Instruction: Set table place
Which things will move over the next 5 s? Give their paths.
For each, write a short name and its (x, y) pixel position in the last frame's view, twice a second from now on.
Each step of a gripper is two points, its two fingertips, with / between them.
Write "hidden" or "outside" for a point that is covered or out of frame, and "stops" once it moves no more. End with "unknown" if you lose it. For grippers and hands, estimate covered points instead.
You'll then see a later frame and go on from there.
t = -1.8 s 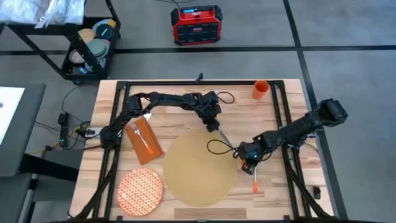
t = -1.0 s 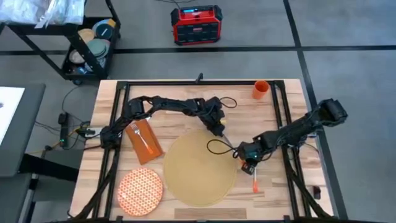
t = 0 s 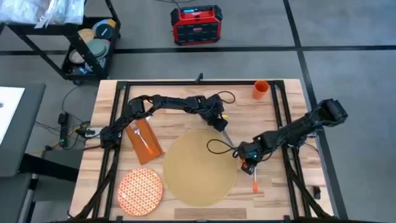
knife with orange handle: (234, 147) (235, 147) (236, 147) (237, 146) (236, 144) (234, 139) (228, 129) (224, 133) (221, 135) (218, 136) (216, 136)
left gripper: (226, 116)/(223, 120) (229, 116)/(225, 119) (231, 115)/(228, 118) (233, 114)/(230, 117) (233, 114)/(230, 117) (233, 110)/(230, 114) (225, 98)/(222, 101) (218, 114)/(215, 117) (212, 119)/(209, 121) (207, 123)/(204, 124) (207, 123)/(204, 124)
right gripper: (239, 159)/(241, 157) (239, 159)/(241, 157) (239, 159)/(241, 157) (239, 159)/(241, 156) (238, 155)/(240, 152) (238, 149)/(240, 146) (233, 138)/(235, 136) (229, 140)/(231, 137) (226, 141)/(228, 139) (223, 142)/(225, 140) (221, 141)/(223, 139)

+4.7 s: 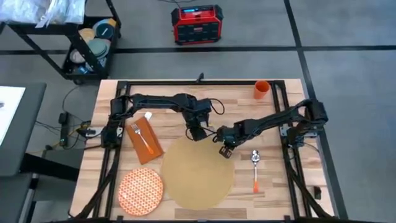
left gripper: (207, 123)/(204, 125) (207, 123)/(204, 124) (209, 122)/(206, 124) (209, 122)/(205, 124) (208, 122)/(205, 124) (204, 124)/(201, 125) (201, 124)/(198, 125) (202, 119)/(199, 120) (200, 118)/(197, 120) (199, 120)/(196, 121) (197, 124)/(194, 125)
right gripper: (223, 143)/(225, 141) (220, 139)/(222, 137) (220, 138)/(222, 136) (220, 137)/(222, 135) (220, 136)/(222, 133) (219, 135)/(220, 133) stops

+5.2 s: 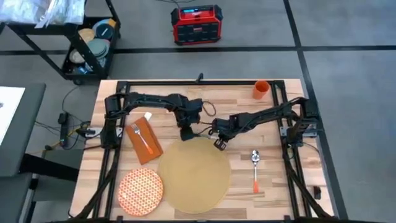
knife with orange handle: (211, 134) (210, 134) (212, 133) (215, 133) (215, 133) (215, 133) (219, 134) (223, 136) (228, 133) (227, 160) (226, 177)
round tan placemat: (194, 174) (194, 174) (194, 174) (194, 174) (195, 174) (197, 174) (196, 171) (194, 168) (194, 168) (195, 167) (196, 165)
left gripper: (196, 126)/(192, 128) (197, 130)/(193, 131) (198, 132)/(195, 133) (199, 133)/(196, 134) (200, 133)/(198, 135) (202, 134)/(199, 136) (204, 133)/(201, 134) (206, 131)/(204, 133) (207, 131)/(205, 133) (209, 130)/(206, 132) (211, 126)/(209, 129)
right gripper: (217, 136)/(218, 133) (217, 135)/(218, 132) (220, 135)/(221, 131) (223, 135)/(224, 131) (222, 136)/(223, 132) (220, 137)/(221, 132) (222, 142)/(223, 132) (224, 148)/(225, 133) (228, 136)/(233, 122) (229, 142)/(231, 126) (232, 155)/(233, 137)

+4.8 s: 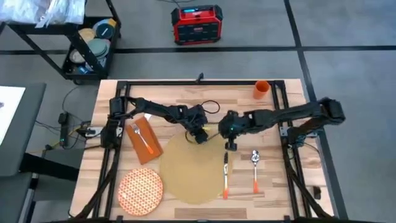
knife with orange handle: (226, 176) (227, 179) (227, 179) (229, 180) (232, 181) (233, 181) (233, 181) (233, 182) (233, 183) (234, 183) (234, 180)
left gripper: (210, 129)/(207, 131) (214, 123)/(212, 125) (202, 155)/(199, 157) (204, 158)/(202, 159) (207, 160)/(204, 161) (208, 159)/(205, 160) stops
right gripper: (230, 146)/(230, 129) (236, 167)/(236, 150) (235, 168)/(235, 153) (233, 171)/(233, 160) (233, 172)/(233, 165) (236, 173)/(236, 167) (236, 172)/(236, 167) (234, 171)/(234, 166) (233, 171)/(233, 166) (234, 170)/(234, 165) (234, 167)/(233, 161)

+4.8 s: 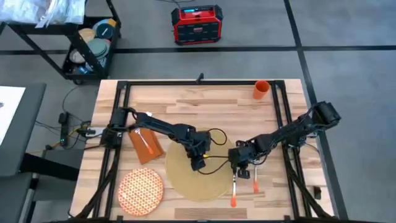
knife with orange handle: (235, 183) (233, 175) (233, 172) (233, 172) (233, 172) (233, 172) (233, 172) (232, 171) (225, 167) stops
round tan placemat: (202, 164) (199, 161) (198, 160) (197, 160) (197, 160) (197, 160) (197, 160) (197, 160) (193, 157) stops
right gripper: (235, 170)/(234, 165) (232, 162)/(231, 156) (230, 159)/(230, 146) (235, 171)/(233, 157) (235, 171)/(233, 159) (236, 172)/(234, 162) (235, 173)/(234, 165) (232, 173)/(230, 167) (227, 171)/(225, 165) (233, 177)/(229, 166) (240, 186)/(234, 173)

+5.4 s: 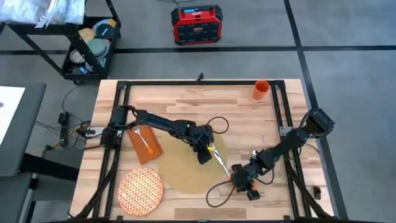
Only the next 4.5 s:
knife with orange handle: (223, 165) (223, 164) (223, 164) (223, 164) (223, 164) (223, 164) (224, 164) (224, 162) (226, 154) (226, 148)
round tan placemat: (192, 157) (192, 157) (191, 157) (191, 157) (191, 157) (191, 158) (194, 160) (196, 161) (199, 154) (201, 151)
left gripper: (214, 149)/(212, 150) (214, 149)/(212, 150) (215, 149)/(212, 150) (215, 149)/(212, 150) (214, 149)/(211, 150) (214, 150)/(211, 151) (217, 152)/(214, 153) (220, 152)/(217, 154) (223, 147)/(220, 149) (220, 146)/(217, 148)
right gripper: (238, 189)/(232, 177) (235, 186)/(229, 174) (231, 182)/(226, 170) (231, 178)/(225, 165) (235, 181)/(228, 167) (236, 181)/(230, 168) (234, 179)/(228, 165) (232, 177)/(227, 163) (232, 175)/(227, 161) (232, 170)/(229, 155)

